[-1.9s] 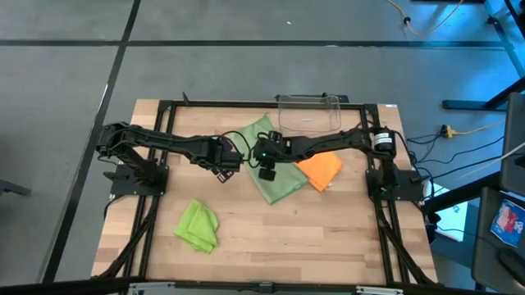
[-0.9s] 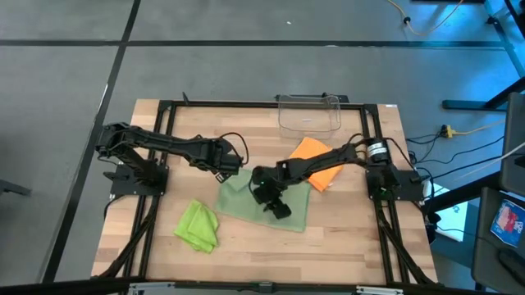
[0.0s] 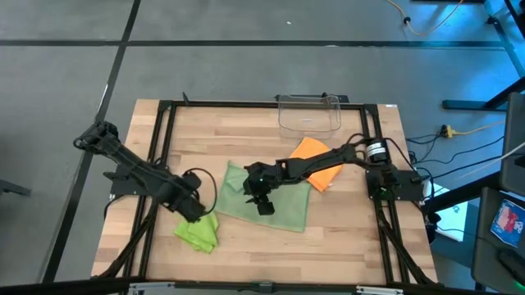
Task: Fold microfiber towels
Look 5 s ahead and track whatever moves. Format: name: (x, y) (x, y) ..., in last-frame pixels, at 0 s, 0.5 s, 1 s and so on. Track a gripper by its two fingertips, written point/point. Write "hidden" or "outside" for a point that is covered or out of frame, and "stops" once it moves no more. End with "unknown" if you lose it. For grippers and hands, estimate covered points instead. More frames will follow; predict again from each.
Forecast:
pale green microfiber towel: (263, 198) (263, 198) (263, 198) (263, 198) (263, 197) (263, 197) (263, 197) (263, 197) (249, 194) stops
robot's left gripper: (180, 194)/(185, 200) (187, 197)/(191, 203) (188, 196)/(192, 202) (188, 196)/(192, 201) (191, 194)/(195, 200) (198, 191)/(202, 197) (228, 198)/(231, 204) (229, 205)/(232, 210) (213, 177)/(216, 183) (230, 164)/(232, 170) (229, 150)/(232, 155)
robot's right gripper: (247, 203)/(245, 196) (241, 199)/(239, 192) (243, 199)/(242, 192) (239, 185)/(238, 178) (237, 159)/(239, 152) (287, 173)/(286, 166) (321, 179)/(322, 171) (333, 178)/(335, 171) (325, 178)/(326, 170) (324, 178)/(326, 170) (324, 174)/(326, 166)

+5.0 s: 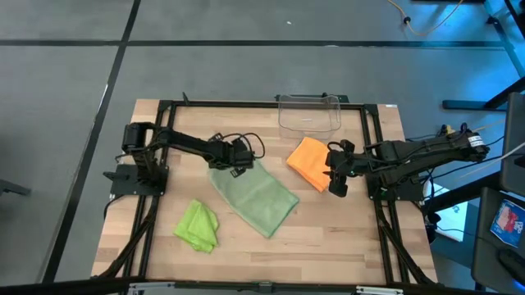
pale green microfiber towel: (253, 193) (253, 193) (251, 186) (250, 179) stops
robot's left gripper: (229, 150)/(232, 155) (243, 172)/(245, 176) (231, 163)/(234, 167) (232, 152)/(234, 156) (242, 170)/(245, 175) (242, 178)/(245, 184) (242, 175)/(246, 183) (254, 191)/(255, 201) (259, 214)/(257, 224) (265, 219)/(263, 228) (262, 225)/(259, 234)
robot's right gripper: (324, 174)/(326, 166) (323, 171)/(326, 163) (324, 171)/(326, 163) (323, 171)/(325, 163) (316, 171)/(317, 162) (311, 173)/(312, 161) (305, 179)/(306, 165) (295, 193)/(291, 179) (293, 200)/(288, 187) stops

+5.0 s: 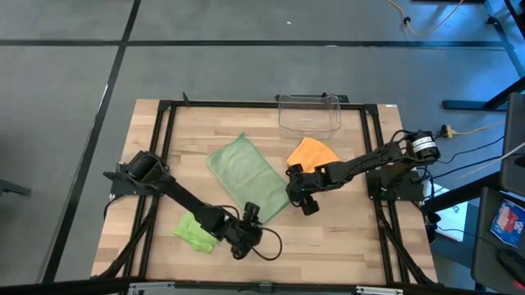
pale green microfiber towel: (250, 179) (250, 179) (250, 179) (250, 179) (250, 179) (249, 178) (248, 177) (246, 175) (243, 171) (240, 168) (236, 165)
robot's left gripper: (262, 225)/(259, 234) (261, 218)/(258, 226) (260, 211)/(259, 220) (260, 211)/(259, 220) (261, 211)/(259, 220) (260, 212)/(260, 216) (266, 214)/(266, 214) (264, 206)/(264, 206) (251, 195)/(251, 195) (243, 185)/(243, 185) (227, 176)/(227, 176)
robot's right gripper: (292, 200)/(288, 188) (293, 200)/(288, 188) (295, 209)/(288, 197) (288, 207)/(282, 195) (286, 203)/(283, 197) (285, 201)/(285, 200) (286, 201)/(286, 200) (282, 193)/(282, 192) (272, 178)/(272, 177) (261, 165)/(261, 165) (249, 159)/(249, 159)

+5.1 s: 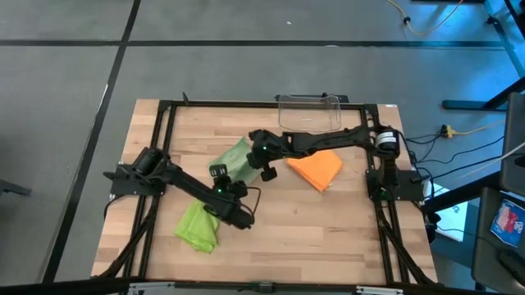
robot's left gripper: (225, 175)/(225, 175) (219, 170)/(220, 172) (212, 166)/(215, 170) (205, 172)/(210, 176) (190, 170)/(195, 173) (191, 154)/(196, 156) stops
robot's right gripper: (248, 158)/(248, 158) (248, 158)/(246, 152) (260, 155)/(258, 144) (287, 173)/(285, 163) (269, 152)/(271, 142) (243, 146)/(243, 137) (229, 145)/(231, 138) (228, 146)/(230, 139) (225, 153)/(228, 146) (228, 145)/(228, 145) (240, 138)/(240, 138)

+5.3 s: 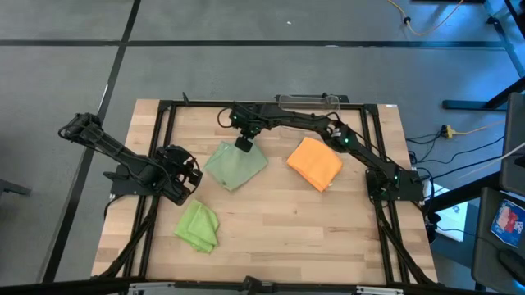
robot's right gripper: (246, 133)/(246, 133) (244, 131)/(245, 128) (269, 150)/(270, 146) (286, 174)/(286, 171) (295, 177)/(295, 173) (260, 183)/(260, 179) (253, 183)/(253, 175) (249, 188)/(249, 174) (235, 196)/(233, 183) (234, 194)/(233, 181) (234, 191)/(233, 179)

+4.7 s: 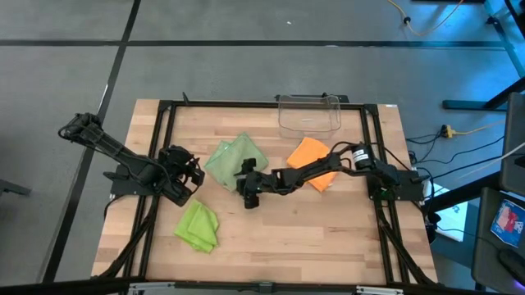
pale green microfiber towel: (236, 162) (236, 162) (255, 159) (279, 154) (303, 150) (326, 167) (323, 182) (322, 174) (321, 168) (318, 163) (317, 162)
robot's right gripper: (235, 188)/(234, 176) (233, 190)/(232, 178) (236, 170)/(236, 170) (261, 132)/(261, 132) (308, 150)/(308, 149) (326, 168)/(326, 167) (329, 168)/(329, 167) (316, 154)/(316, 153) (317, 148)/(319, 143) (320, 136)/(325, 125) (307, 160)/(312, 150)

